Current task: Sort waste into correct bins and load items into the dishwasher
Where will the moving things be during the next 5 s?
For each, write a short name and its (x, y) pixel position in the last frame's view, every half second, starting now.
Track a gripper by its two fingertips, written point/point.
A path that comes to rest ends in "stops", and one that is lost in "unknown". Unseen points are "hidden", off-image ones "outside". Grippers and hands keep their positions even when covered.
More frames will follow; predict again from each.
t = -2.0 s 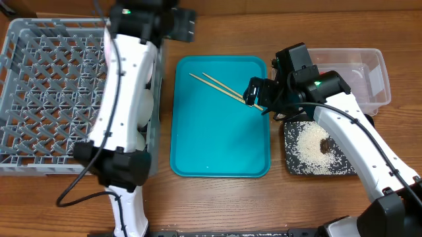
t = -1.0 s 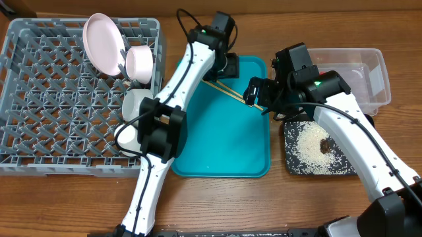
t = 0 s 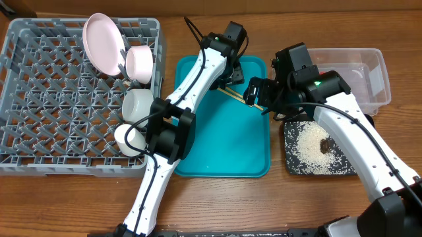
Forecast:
wooden chopstick: (232, 92) (233, 92) (232, 92) (229, 91) (221, 81) (199, 80) (173, 93) (147, 105) (124, 108) (123, 110) (124, 112)
wooden chopstick: (220, 90) (220, 90) (216, 96) (206, 108) stops
robot's left gripper: (218, 85)/(236, 82) (221, 84)/(233, 82) (227, 84)/(228, 84) (228, 84)/(228, 84) (226, 71)/(226, 71) (204, 58)/(204, 58) (175, 83)/(175, 83) (148, 91)/(148, 91) (121, 92)/(121, 92) (119, 93)/(123, 93) (111, 92)/(123, 92)

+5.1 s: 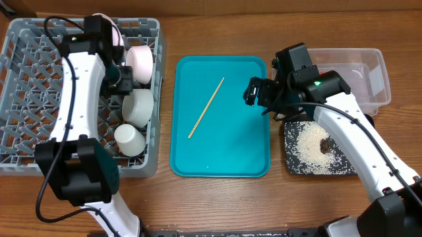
wooden chopstick: (206, 108) (206, 108) (207, 108) (206, 107) (187, 102) (129, 90) (116, 102) hidden hidden hidden hidden
robot's left gripper: (116, 93)/(128, 92) (184, 89)/(197, 92) (200, 110)/(210, 114) (206, 110)/(207, 110) (190, 97)/(190, 97) (125, 89)/(125, 89) (109, 100)/(122, 100) (108, 79)/(121, 78) (120, 53)/(154, 48) stops
robot's right gripper: (245, 97)/(275, 104) (245, 97)/(275, 104) (245, 97)/(274, 104) (245, 97)/(275, 104) (245, 97)/(275, 104) (245, 97)/(274, 104) (245, 97)/(274, 104) (245, 97)/(274, 104) (245, 97)/(275, 104) (270, 82)/(305, 82) (323, 102)/(360, 104)

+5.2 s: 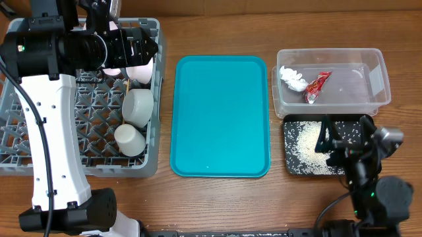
robot's left gripper: (123, 53)/(156, 47) (123, 53)/(156, 47) (123, 53)/(156, 47) (123, 53)/(156, 47) (108, 46)/(145, 48) (104, 84)/(147, 98) (118, 131)/(157, 140) (121, 136)/(157, 142) stops
robot's right gripper: (325, 117)/(362, 118) (316, 130)/(350, 129) (312, 132)/(346, 133) stops

